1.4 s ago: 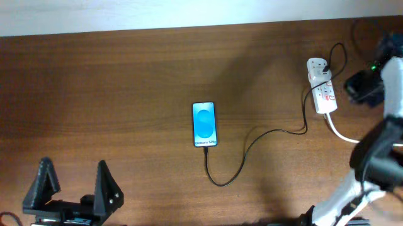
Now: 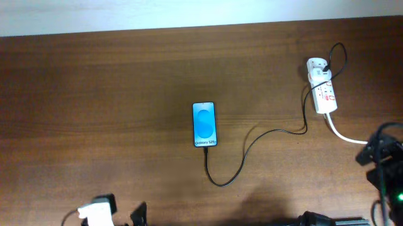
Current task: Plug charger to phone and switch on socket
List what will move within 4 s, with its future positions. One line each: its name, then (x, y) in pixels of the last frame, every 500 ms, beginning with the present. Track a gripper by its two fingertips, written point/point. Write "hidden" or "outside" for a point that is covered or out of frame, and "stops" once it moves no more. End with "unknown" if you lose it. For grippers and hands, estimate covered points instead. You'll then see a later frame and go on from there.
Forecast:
robot's left gripper: (112, 205)/(144, 202) (114, 211)/(146, 207) (114, 211)/(145, 207) (114, 211)/(145, 207) (114, 211)/(145, 207) (104, 153)/(139, 154) (99, 146)/(133, 144) stops
robot's right gripper: (377, 131)/outside (309, 122)/(337, 128) (297, 129)/(325, 135) (294, 132)/(326, 135) stops

